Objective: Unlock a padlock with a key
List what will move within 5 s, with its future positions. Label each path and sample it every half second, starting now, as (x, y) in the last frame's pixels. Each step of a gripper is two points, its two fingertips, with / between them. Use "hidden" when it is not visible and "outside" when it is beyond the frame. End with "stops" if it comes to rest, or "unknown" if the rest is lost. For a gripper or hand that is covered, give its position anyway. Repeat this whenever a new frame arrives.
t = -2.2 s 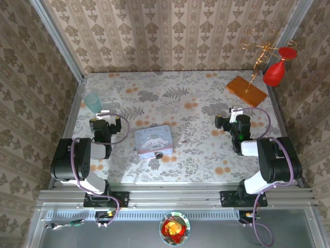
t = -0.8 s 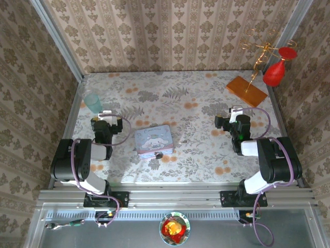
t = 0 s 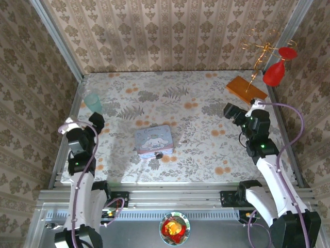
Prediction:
small silver key: (183, 143) (183, 143) (183, 143) (183, 143) (183, 143) (183, 141) (185, 138) (186, 131) (178, 132) (176, 132) (175, 132)
robot's left gripper: (83, 125)/(94, 113) (111, 135)/(125, 127) (113, 134)/(129, 128) (112, 138)/(128, 133) (111, 135)/(127, 131) (112, 135)/(128, 130) (117, 133)/(132, 130) (155, 124)/(166, 128) (168, 122)/(176, 124) (174, 125)/(176, 126) (174, 126)/(174, 126)
robot's right gripper: (229, 104)/(247, 110) (198, 127)/(213, 128) (175, 134)/(191, 132) (187, 140)/(195, 140) (186, 141)/(192, 141) (185, 140)/(188, 140) (189, 134)/(189, 134) (189, 131)/(189, 132) (180, 131)/(180, 131) (178, 131)/(178, 131) (177, 128)/(180, 134)

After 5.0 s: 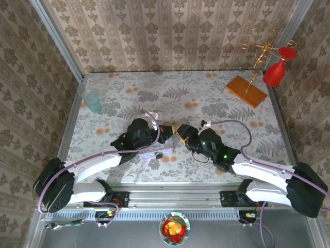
blue cartoon tin box: (154, 141) (154, 141) (154, 141) (154, 141) (154, 141) (154, 141) (154, 141) (158, 137) (162, 130) (164, 126) (164, 126)
small black padlock: (159, 155) (159, 155) (159, 155) (159, 155) (159, 155) (159, 155) (159, 155) (163, 152) (167, 147) (169, 143) (169, 143)
small silver key: (175, 132) (175, 129) (176, 125) (177, 125) (178, 125) (180, 128) (185, 134) (187, 137) (188, 138) stops
robot's left gripper: (174, 126)/(174, 126) (171, 122)/(171, 122) (176, 121)/(176, 121) (176, 120)/(177, 120) (177, 119)/(177, 119) (152, 124)/(163, 123) (128, 149)/(146, 147) (140, 144)/(157, 142) (146, 128)/(163, 127) (147, 143)/(164, 144) (158, 144)/(172, 142)
robot's right gripper: (177, 128)/(180, 134) (181, 124)/(186, 126) (176, 125)/(178, 125) (176, 125)/(177, 125) (176, 127)/(176, 127) (187, 129)/(187, 129) (189, 135)/(189, 135) (188, 137)/(189, 137) (190, 138)/(190, 138) stops

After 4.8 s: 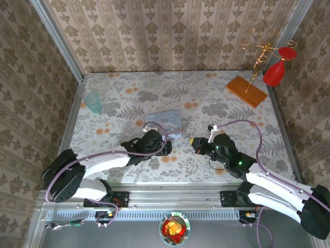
blue cartoon tin box: (164, 126) (164, 126) (164, 125) (164, 125) (165, 126) (169, 124) (170, 123) (173, 123) (174, 123) stops
small black padlock: (169, 143) hidden hidden hidden hidden (172, 139) (174, 135) (176, 132) (177, 132) stops
small silver key: (190, 139) (191, 140) (191, 141) (190, 141) (190, 142) (184, 145) (181, 138) (184, 135) stops
robot's left gripper: (153, 145)/(169, 144) (161, 141)/(173, 139) (163, 139)/(171, 138) (166, 139)/(170, 138) (168, 140)/(170, 140) (173, 137)/(175, 136) (174, 133)/(175, 132) (176, 129)/(177, 128) (178, 129)/(178, 128) stops
robot's right gripper: (191, 140)/(191, 140) (192, 140)/(192, 140) (192, 141)/(193, 141) (192, 143)/(192, 143) (191, 143)/(192, 143) (185, 147)/(186, 147) (183, 140)/(183, 140) (185, 137)/(186, 137) stops

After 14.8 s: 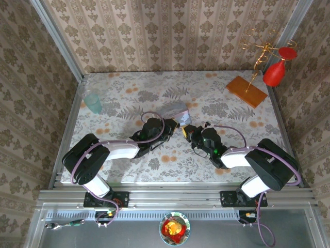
blue cartoon tin box: (173, 117) (175, 117) (177, 118) (179, 120) (180, 122) (181, 122) (181, 122) (181, 122) (180, 122) (180, 122) (177, 123)
small black padlock: (177, 126) (179, 126) (181, 127) (183, 129) (183, 130) (183, 131) (183, 131) (183, 131) (183, 130) (183, 131) (178, 133)
small silver key: (181, 128) (184, 128) (184, 129) (185, 131) (186, 132) (187, 132) (188, 133) (188, 133) (187, 132) (186, 133) (180, 135)
robot's left gripper: (178, 124)/(178, 122) (180, 124)/(180, 123) (181, 125)/(181, 123) (183, 126)/(183, 125) (183, 128)/(184, 126) (183, 128)/(184, 127) (183, 128)/(184, 127) (183, 129)/(184, 127) (182, 128)/(183, 127) (183, 128)/(184, 126) (176, 130)/(177, 128)
robot's right gripper: (181, 127)/(181, 128) (184, 128)/(184, 128) (185, 128)/(186, 129) (185, 130)/(185, 132) (186, 131)/(187, 133) (188, 131)/(189, 134) (189, 133)/(190, 134) (190, 133)/(190, 133) (188, 132)/(188, 133) (186, 131)/(186, 132) (190, 134)/(194, 138)

